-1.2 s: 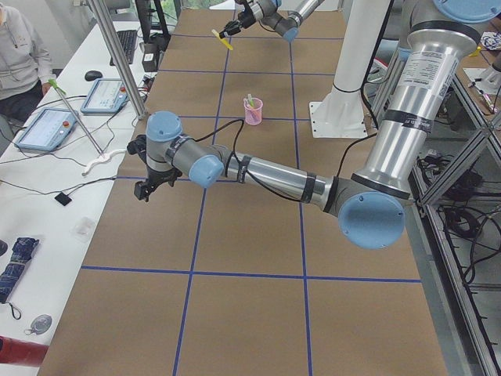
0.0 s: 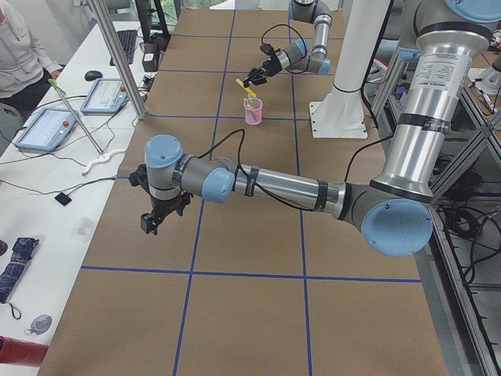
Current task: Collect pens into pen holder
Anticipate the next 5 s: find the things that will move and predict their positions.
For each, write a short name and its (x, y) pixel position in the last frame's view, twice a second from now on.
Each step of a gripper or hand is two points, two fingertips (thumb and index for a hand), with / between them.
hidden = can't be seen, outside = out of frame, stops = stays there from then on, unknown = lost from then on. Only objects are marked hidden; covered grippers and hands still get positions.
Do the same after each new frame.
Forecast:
yellow highlighter pen: (246, 88) (249, 96) (252, 105) (254, 111) stops
robot's left gripper: (155, 232)/(179, 215) (155, 232)/(179, 216) (155, 232)/(179, 215) (156, 231)/(178, 214) (168, 246)/(188, 226) (197, 282)/(210, 256) (214, 284)/(218, 256) (216, 271)/(221, 243) (214, 266)/(220, 238) (216, 269)/(222, 241) (218, 271)/(224, 242)
robot's right gripper: (243, 87)/(242, 86) (245, 92)/(244, 91) (249, 95)/(247, 93) (249, 92)/(243, 86) (224, 80)/(219, 74) (202, 59)/(201, 54) (198, 36)/(198, 29) (204, 17)/(202, 10) (229, 10)/(226, 3) (245, 6)/outside (245, 3)/outside

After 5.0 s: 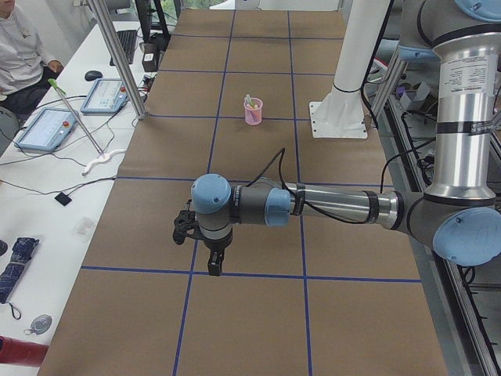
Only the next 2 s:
hand on the left: outside outside (5, 93)/(6, 99) (19, 86)/(19, 93) (31, 80)/(32, 87)

